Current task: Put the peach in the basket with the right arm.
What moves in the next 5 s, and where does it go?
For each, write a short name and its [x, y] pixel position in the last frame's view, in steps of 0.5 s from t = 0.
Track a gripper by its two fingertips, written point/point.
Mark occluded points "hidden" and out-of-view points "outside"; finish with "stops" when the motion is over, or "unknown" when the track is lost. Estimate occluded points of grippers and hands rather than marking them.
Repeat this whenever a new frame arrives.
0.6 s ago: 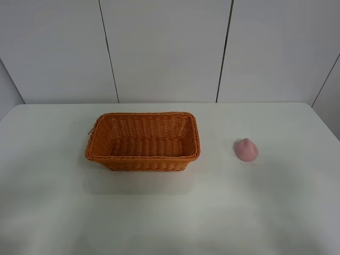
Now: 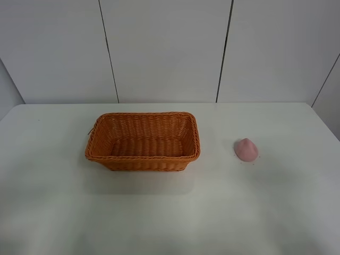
pink peach: [246, 150] [246, 150] [246, 150] [246, 150] [248, 149] [245, 143] [221, 117] [197, 91] [161, 108] [145, 137] [143, 147]
black robot gripper: outside outside outside [239, 142]/[271, 139] [244, 147]/[263, 142] [243, 146]/[251, 139] [219, 120]/[227, 114] [195, 95]/[204, 88] [160, 111]/[167, 105] [137, 138]/[155, 127] [140, 120]/[170, 108]

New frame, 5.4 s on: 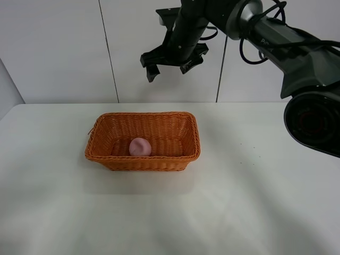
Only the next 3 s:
black robot gripper: [150, 82]/[183, 73] [220, 73]/[253, 70] [250, 73]/[283, 73] [274, 86]/[308, 84] [314, 130]/[339, 126] outside outside

